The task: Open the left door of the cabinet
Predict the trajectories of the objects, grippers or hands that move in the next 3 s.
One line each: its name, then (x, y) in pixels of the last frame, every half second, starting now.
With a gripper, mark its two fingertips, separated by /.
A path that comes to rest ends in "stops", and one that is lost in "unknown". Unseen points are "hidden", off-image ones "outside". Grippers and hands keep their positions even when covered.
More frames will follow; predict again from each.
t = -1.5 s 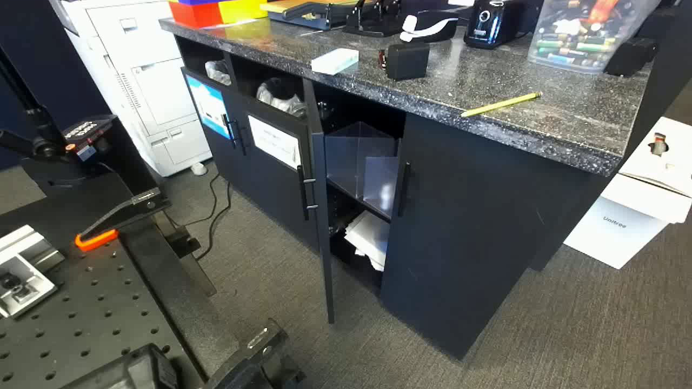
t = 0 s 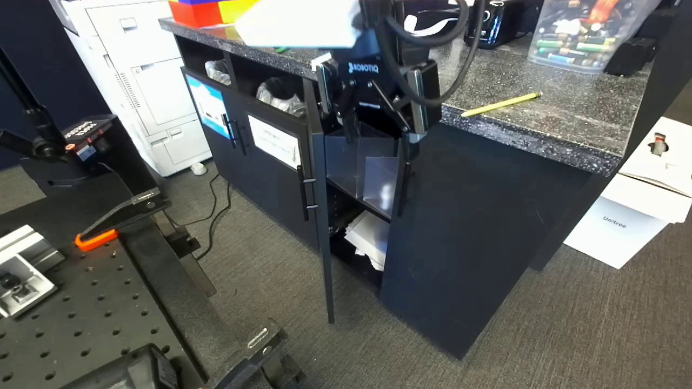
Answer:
black two-finger gripper: (351, 142)/(410, 159) (381, 163)/(430, 178) (387, 156)/(427, 169) (390, 158)/(426, 171) (395, 163)/(430, 176) (393, 157)/(427, 170) (390, 151)/(423, 163)

